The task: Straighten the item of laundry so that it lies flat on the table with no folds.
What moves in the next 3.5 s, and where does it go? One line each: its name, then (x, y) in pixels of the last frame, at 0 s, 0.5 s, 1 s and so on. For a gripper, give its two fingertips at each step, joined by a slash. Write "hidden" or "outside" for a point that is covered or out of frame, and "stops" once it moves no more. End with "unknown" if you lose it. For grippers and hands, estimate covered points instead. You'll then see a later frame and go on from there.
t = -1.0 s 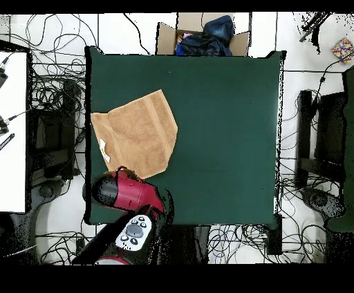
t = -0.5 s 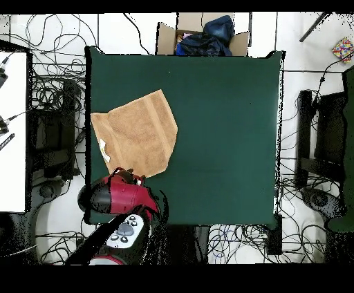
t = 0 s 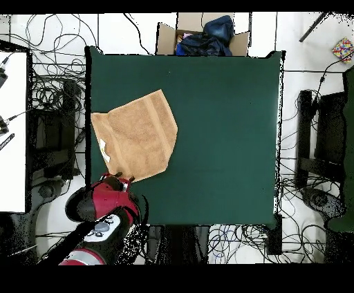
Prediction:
tan towel: (137, 138) (137, 138) (136, 138) (135, 139) (133, 140) (130, 142) (127, 145) (121, 154)
gripper: (120, 177)/(129, 179) (120, 177)/(125, 178) (121, 177)/(121, 177) (118, 179)/(118, 179) (109, 181)/(109, 181) (107, 181)/(107, 181) (99, 183)/(99, 183) (74, 203)/(74, 203)

